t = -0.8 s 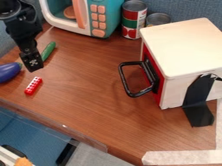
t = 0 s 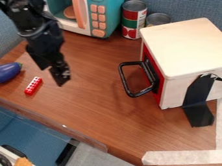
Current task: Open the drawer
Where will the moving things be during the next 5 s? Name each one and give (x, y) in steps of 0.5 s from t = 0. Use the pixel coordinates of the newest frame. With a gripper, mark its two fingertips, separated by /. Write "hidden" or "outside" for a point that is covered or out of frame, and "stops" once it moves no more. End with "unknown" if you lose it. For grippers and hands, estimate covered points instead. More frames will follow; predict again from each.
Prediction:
red-fronted wooden drawer: (180, 70) (180, 70) (180, 70) (180, 70) (180, 70) (178, 71) (171, 71) (164, 72) (153, 74) (142, 76) (138, 76)
black robot gripper: (42, 69)/(61, 85) (75, 74)/(98, 83) (96, 77)/(121, 80) (104, 79)/(127, 81) (111, 82)/(134, 82) (116, 84)/(136, 83) (108, 84)/(124, 83) (101, 83)/(111, 83) (89, 85)/(99, 84) (77, 86)/(87, 85) (71, 85)/(89, 86)

